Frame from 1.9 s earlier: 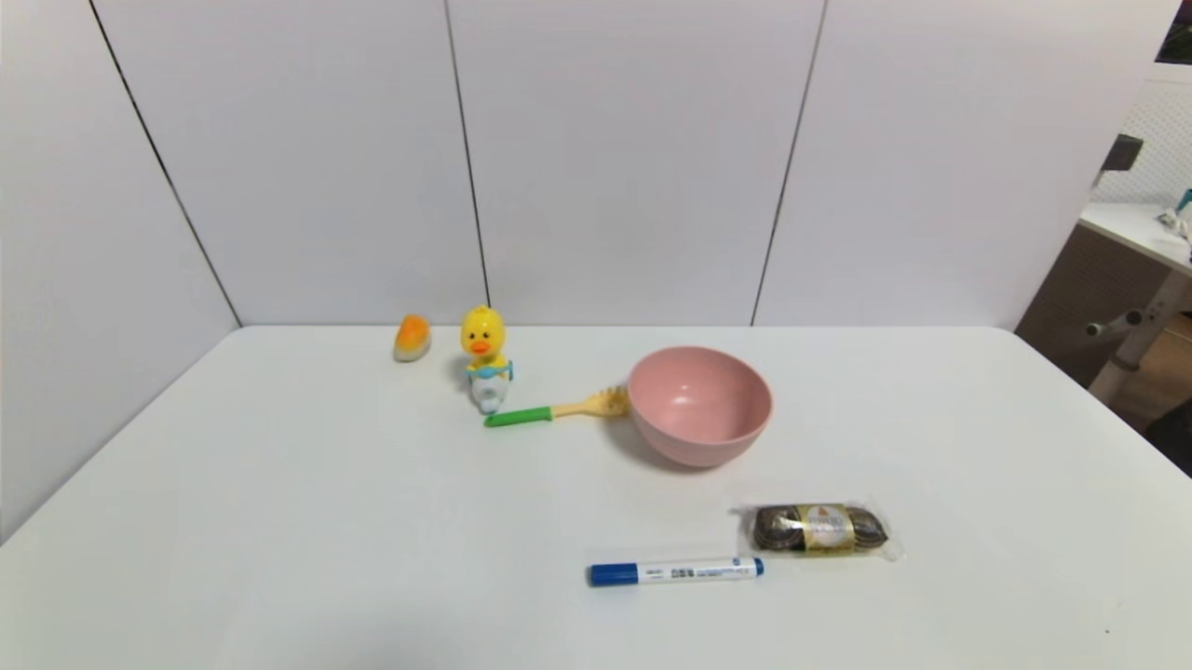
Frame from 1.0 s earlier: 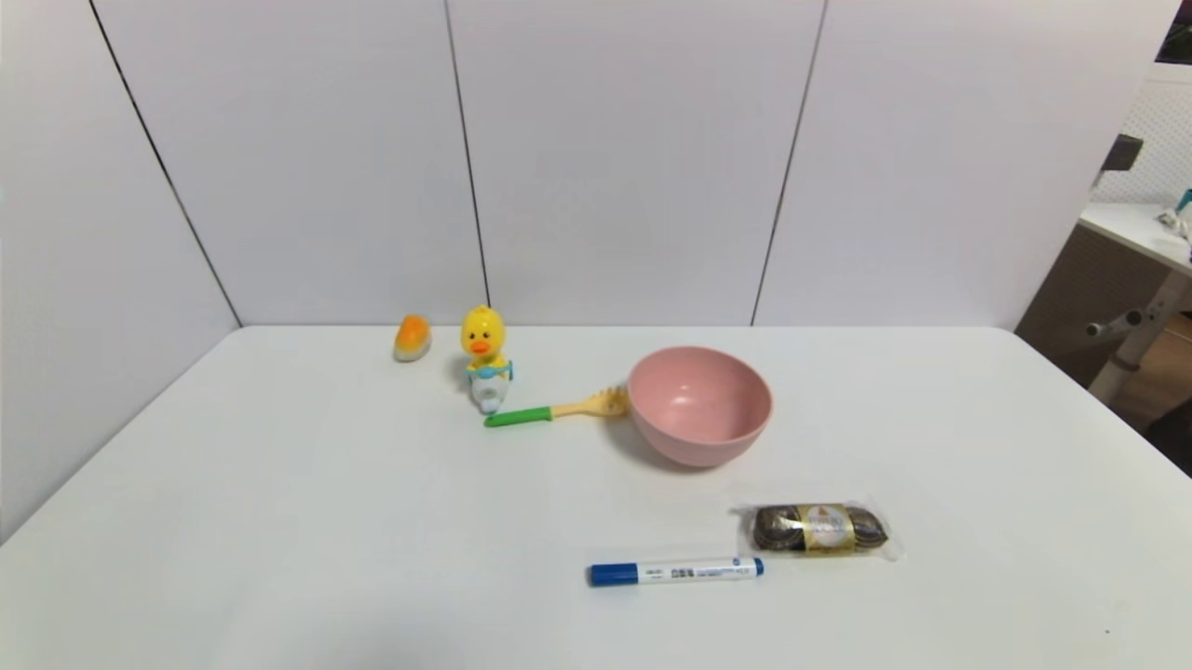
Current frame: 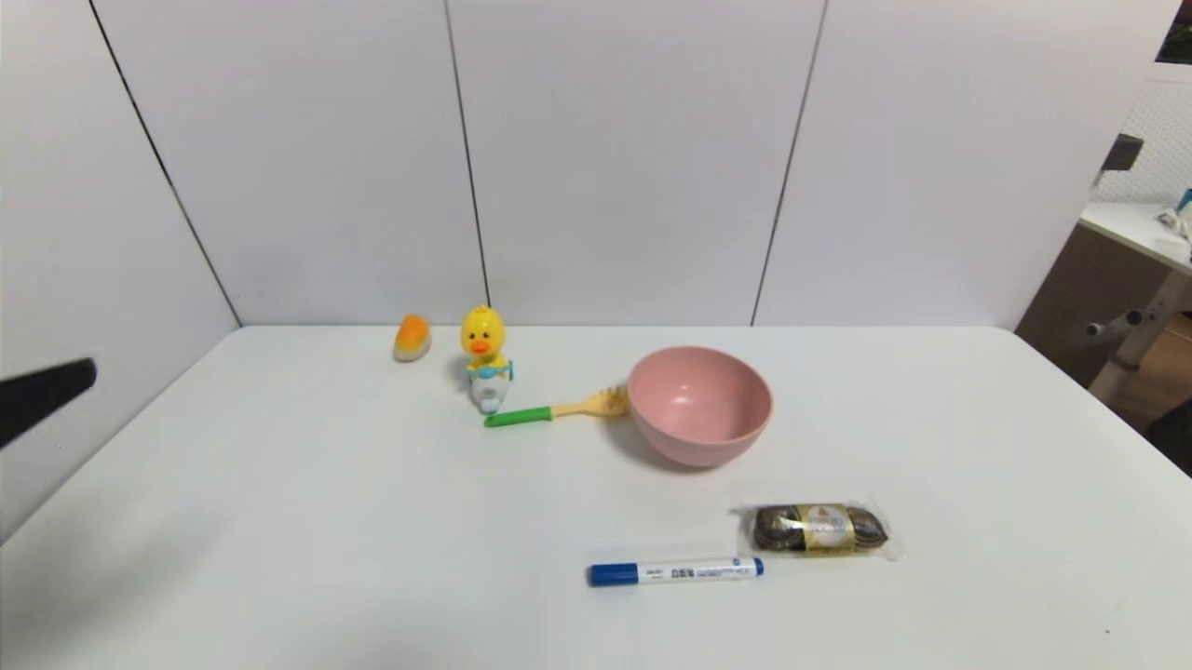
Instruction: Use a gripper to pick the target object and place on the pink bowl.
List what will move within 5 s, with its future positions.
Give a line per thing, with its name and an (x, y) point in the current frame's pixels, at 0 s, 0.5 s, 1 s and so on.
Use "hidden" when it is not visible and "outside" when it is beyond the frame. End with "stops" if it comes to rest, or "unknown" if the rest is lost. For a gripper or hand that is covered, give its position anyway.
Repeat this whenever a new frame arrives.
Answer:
robot's left gripper: outside (315, 214) (445, 285) (478, 309) (482, 319) stops

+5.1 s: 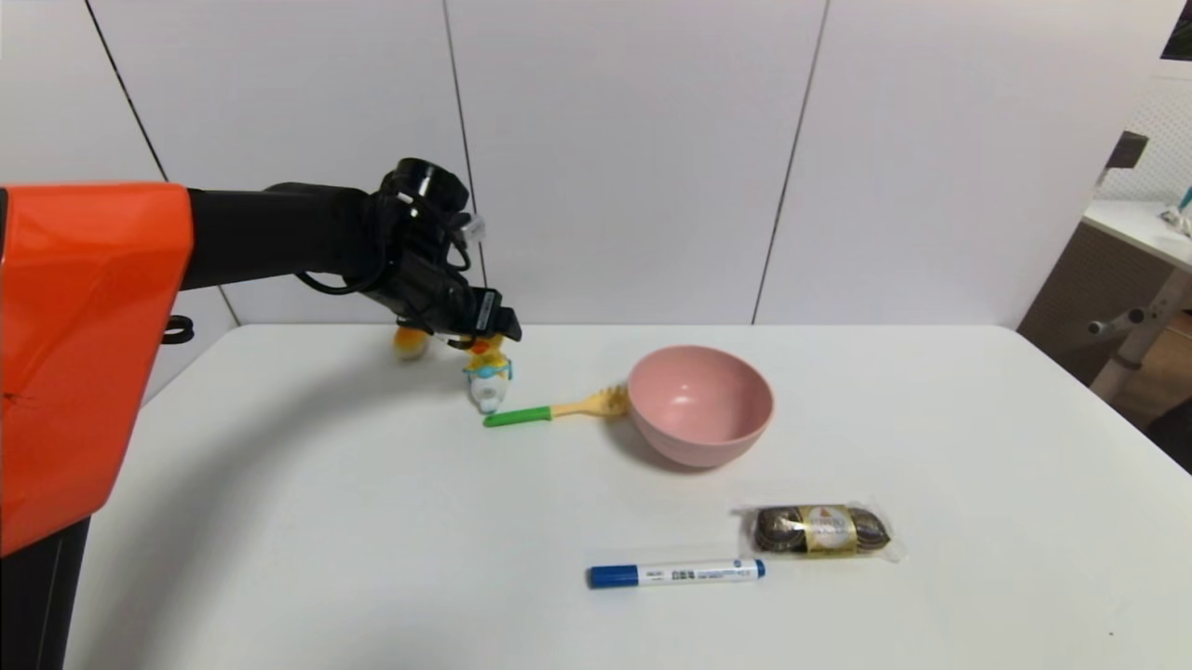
yellow toy duck on scooter: (486, 361) (486, 361) (486, 361) (486, 361) (486, 361) (486, 361) (486, 361) (486, 361) (492, 350) (490, 338) (492, 300)
robot's left gripper: (480, 325) (481, 334) (480, 348) (482, 344) (479, 351) (484, 349) (488, 351) (489, 351) (488, 347) (485, 334) (487, 299)

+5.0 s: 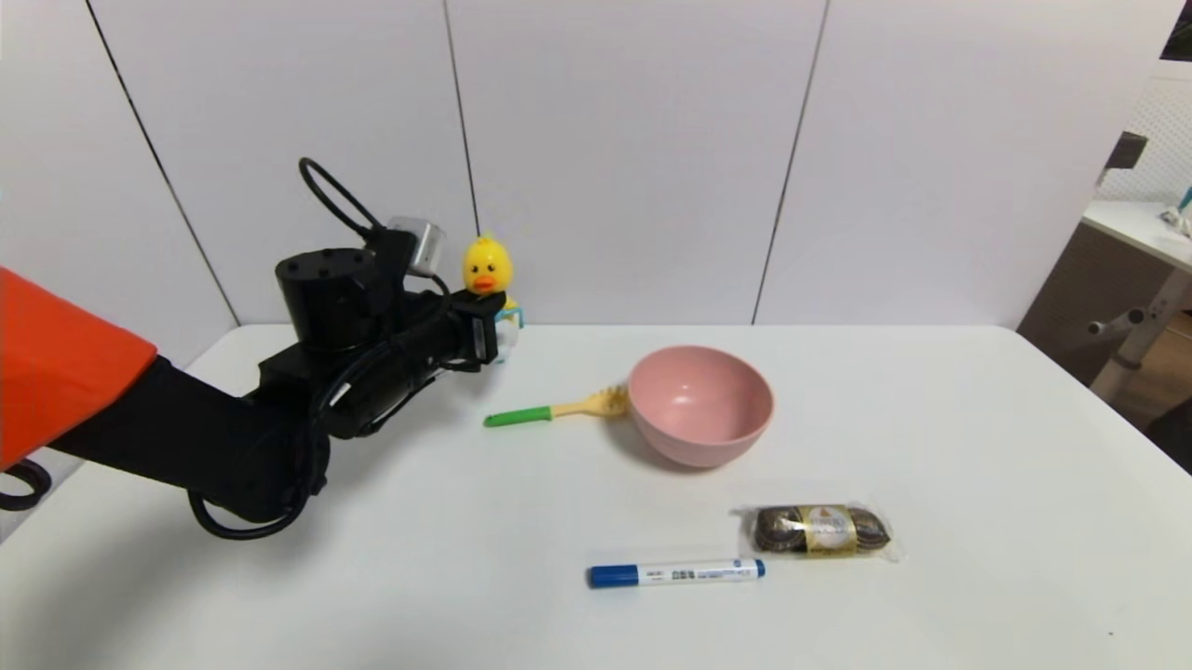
yellow toy duck on scooter: (492, 300) (606, 313) (700, 325) (721, 341) (708, 360) (703, 373) (702, 385) stops
robot's left gripper: (487, 299) (605, 289) (694, 319) (722, 339) (700, 355) (701, 358) (702, 345) (653, 273) (398, 251) (87, 362) outside

